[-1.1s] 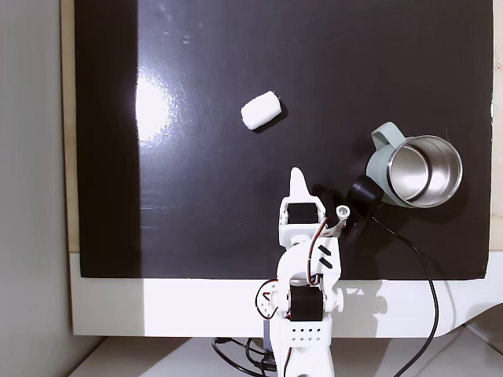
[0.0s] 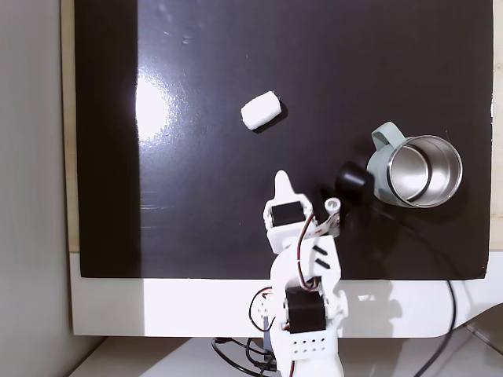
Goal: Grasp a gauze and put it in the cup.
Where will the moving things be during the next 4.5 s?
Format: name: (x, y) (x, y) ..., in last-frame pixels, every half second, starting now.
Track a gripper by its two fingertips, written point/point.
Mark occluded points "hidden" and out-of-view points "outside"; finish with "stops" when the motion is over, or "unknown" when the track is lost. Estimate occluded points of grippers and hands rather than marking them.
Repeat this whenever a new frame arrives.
white gauze roll: (261, 110) (261, 110) hidden hidden hidden hidden (374, 123) (453, 189) (455, 181) (429, 169)
gripper: (286, 172)/(286, 172) (276, 140)/(268, 120) (255, 135)/(242, 110) (258, 134)/(247, 110) (262, 131)/(259, 125) (273, 116)/(271, 110) (357, 132)/(358, 124) (424, 193)/(425, 186) (434, 185)/(436, 178) (422, 175)/(423, 165)

